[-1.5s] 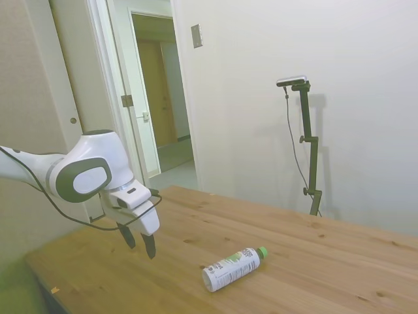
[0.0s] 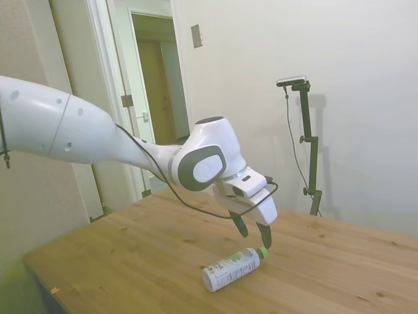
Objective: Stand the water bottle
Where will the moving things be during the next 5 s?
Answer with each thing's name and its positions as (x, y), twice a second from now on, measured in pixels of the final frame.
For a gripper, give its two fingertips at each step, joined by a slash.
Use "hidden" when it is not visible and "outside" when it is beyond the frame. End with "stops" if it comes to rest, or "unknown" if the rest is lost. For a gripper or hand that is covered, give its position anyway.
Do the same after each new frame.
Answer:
white water bottle with green cap: (234, 269) (234, 269) (234, 269) (234, 269) (229, 268) (221, 254) (222, 227) (241, 222) (260, 216) (268, 219) (270, 224)
gripper: (268, 245)/(248, 235) (271, 258)/(251, 247) (271, 262)/(252, 251) (269, 263)/(252, 253) (262, 263)/(254, 258) (249, 238)/(244, 235) (243, 203)/(239, 201) (252, 189)/(249, 187) (274, 182)/(272, 180) (277, 191)/(276, 189) (279, 199)/(278, 196)

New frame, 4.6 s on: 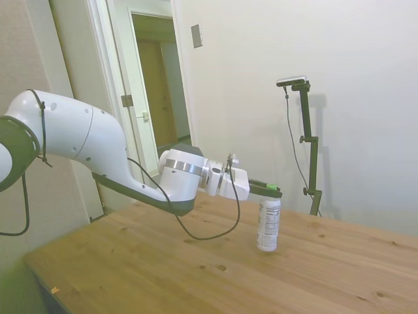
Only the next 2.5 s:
gripper: (277, 193)/(276, 190) (279, 199)/(278, 196) (275, 198)/(274, 195) (268, 193)/(265, 187) (242, 183)/(234, 178) (207, 197)/(194, 191)

